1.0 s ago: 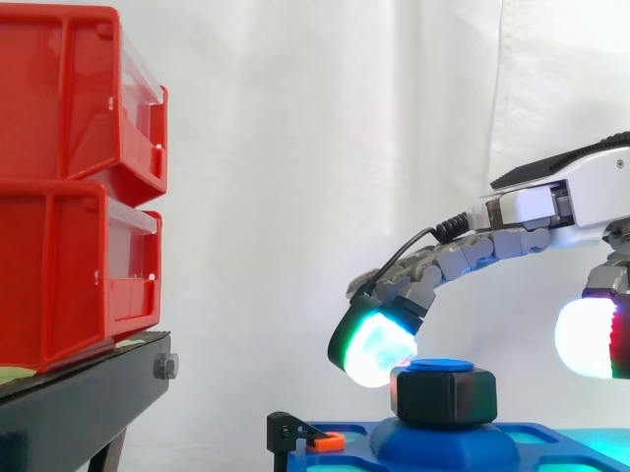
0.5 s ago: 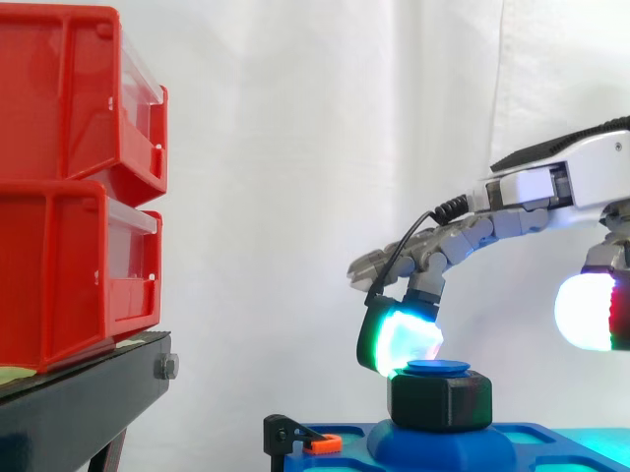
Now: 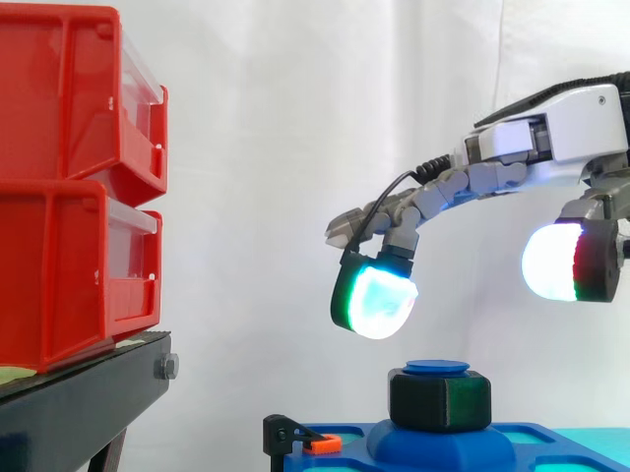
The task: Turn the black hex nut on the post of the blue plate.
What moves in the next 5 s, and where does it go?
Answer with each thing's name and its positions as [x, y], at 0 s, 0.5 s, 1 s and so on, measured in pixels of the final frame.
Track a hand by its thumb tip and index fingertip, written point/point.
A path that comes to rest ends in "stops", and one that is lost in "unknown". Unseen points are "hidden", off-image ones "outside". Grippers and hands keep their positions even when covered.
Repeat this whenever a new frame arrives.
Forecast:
five-fingered robot hand: [528, 264]/[378, 331] [525, 265]/[356, 361] [520, 276]/[344, 388] [513, 299]/[345, 412] [505, 322]/[346, 437] [508, 316]/[351, 433] [514, 303]/[357, 422] [523, 368]/[355, 412] [532, 433]/[353, 401] [520, 452]/[348, 419] [507, 450]/[363, 422]

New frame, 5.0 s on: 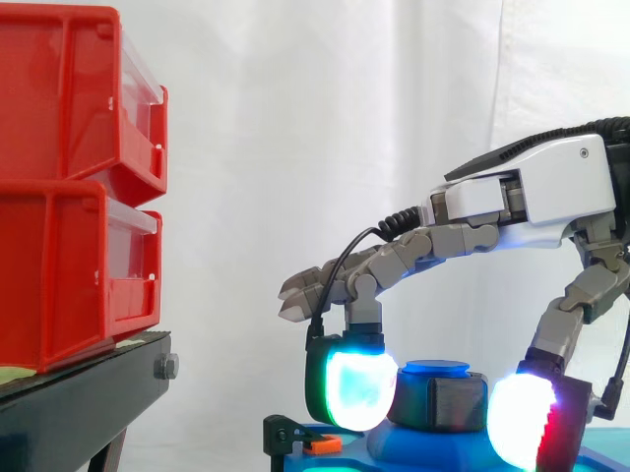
five-fingered robot hand: [507, 450]/[363, 422] [497, 441]/[365, 421] [495, 440]/[365, 421] [503, 443]/[366, 421] [517, 403]/[368, 385] [537, 298]/[371, 294] [604, 225]/[434, 254] outside outside outside outside

